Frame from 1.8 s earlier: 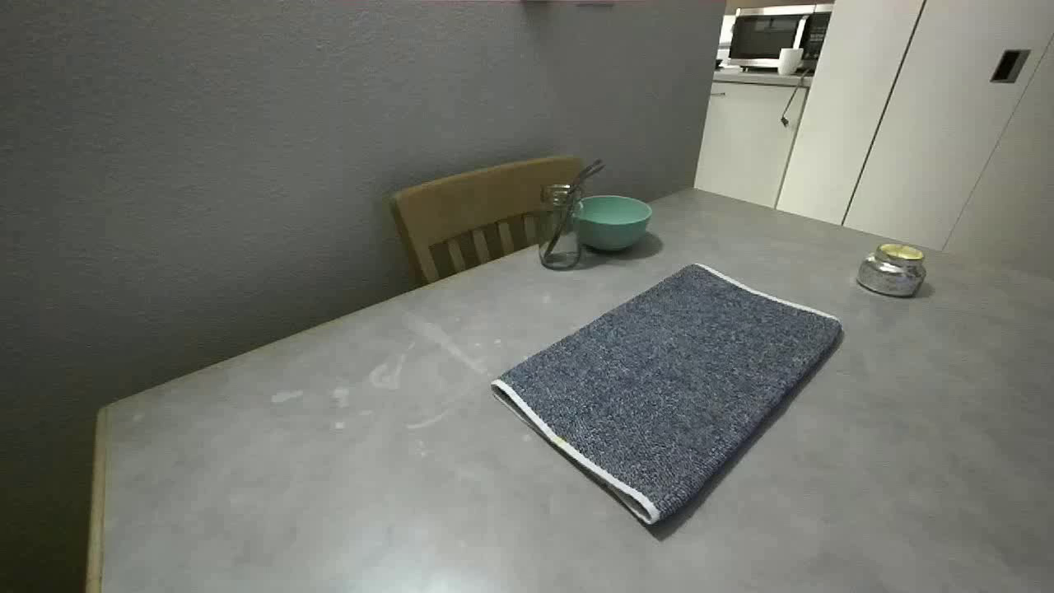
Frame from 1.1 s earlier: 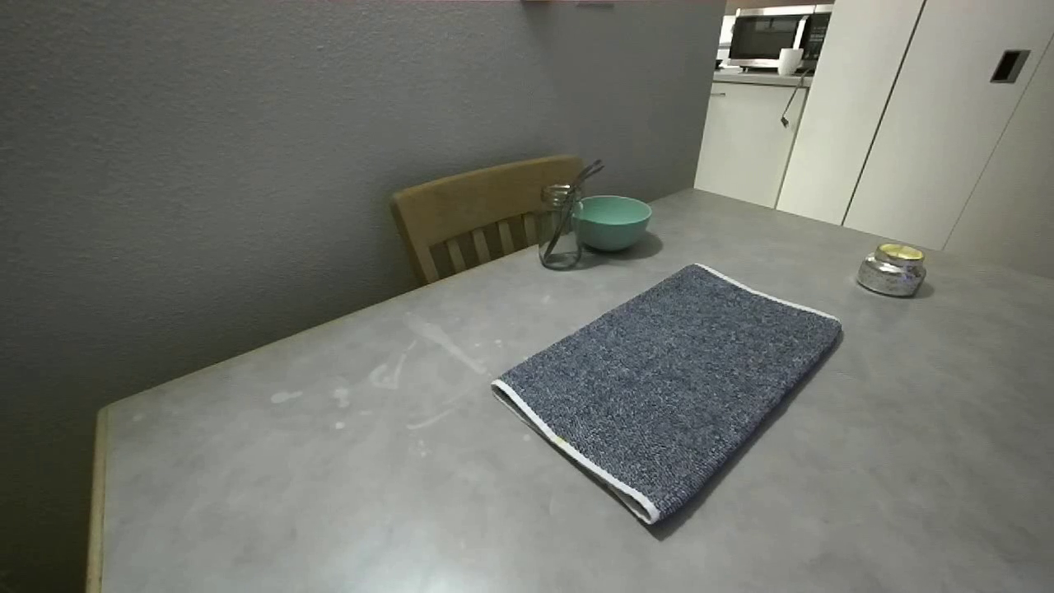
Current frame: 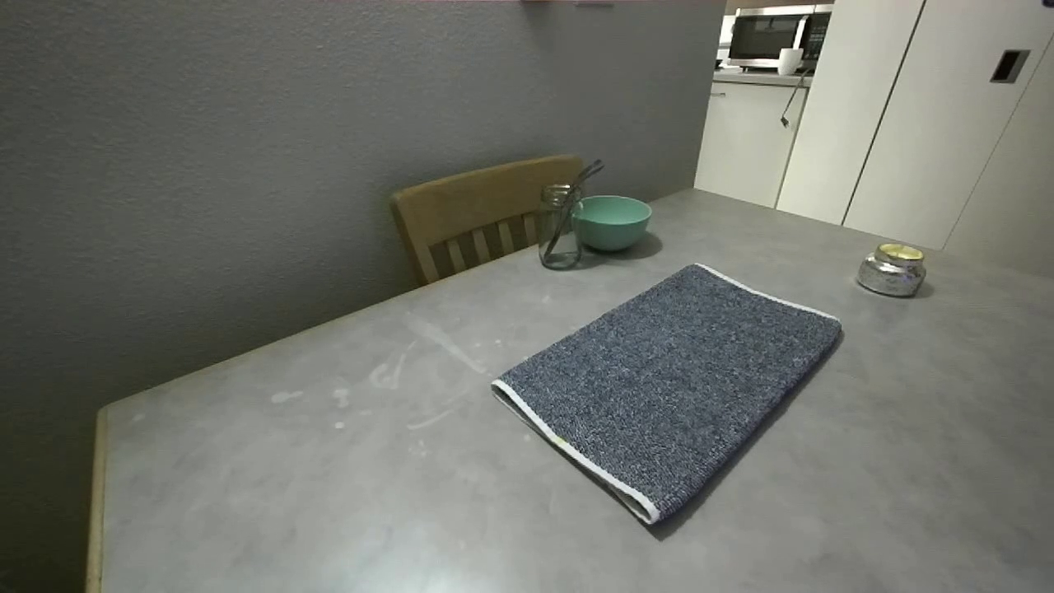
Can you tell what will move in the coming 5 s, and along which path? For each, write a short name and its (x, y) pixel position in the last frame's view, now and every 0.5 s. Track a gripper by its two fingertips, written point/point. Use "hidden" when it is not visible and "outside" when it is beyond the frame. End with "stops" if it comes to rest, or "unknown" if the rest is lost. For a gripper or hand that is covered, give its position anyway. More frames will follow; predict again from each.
gripper: outside (992, 214)/(988, 264) (928, 228)/(919, 278) (779, 243)/(749, 288) (708, 302)/(676, 351) (683, 323)/(635, 368) (634, 387)/(573, 434) (621, 393)/(559, 439) (622, 387)/(562, 435) (628, 388)/(578, 442) (612, 405)/(564, 464)

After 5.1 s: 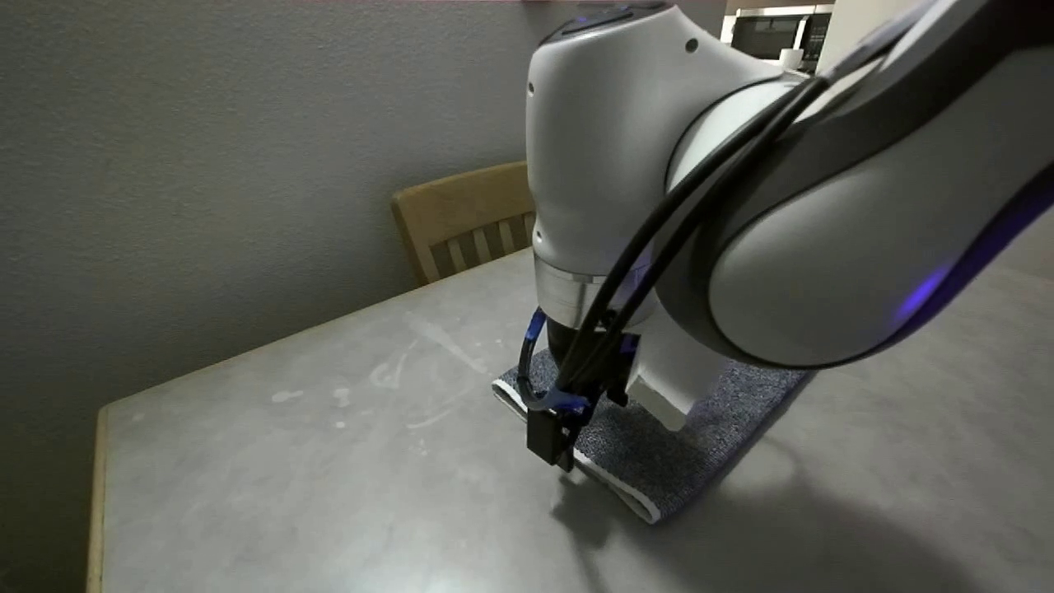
gripper: (610, 401)/(562, 459) (601, 379)/(554, 436) (609, 384)/(545, 426) (617, 410)/(550, 449) (615, 413)/(553, 457) (622, 402)/(567, 455) (631, 387)/(584, 448) (631, 383)/(593, 443) (609, 417)/(593, 443) (599, 438)/(595, 444) (567, 437)/(562, 443)

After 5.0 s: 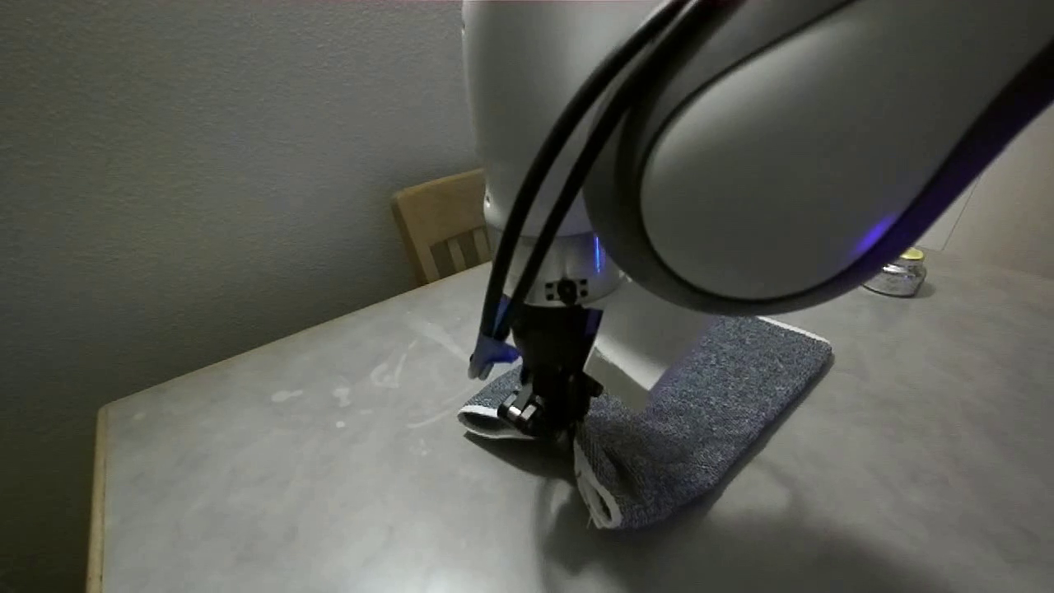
blue-gray striped towel: (657, 400) (677, 382) (690, 368) (692, 352) (695, 335) (699, 325) (699, 331) (701, 334) (705, 321) (705, 339) (702, 348)
gripper: (567, 437)/(562, 443) (579, 389)/(574, 393) (625, 333)/(621, 336) (675, 299)/(672, 301) (700, 268)/(698, 270) (709, 255)/(707, 257) (710, 259)/(708, 260) (708, 269)/(706, 271) (722, 250)/(720, 252) (735, 237)/(730, 240) (741, 235)/(715, 244)

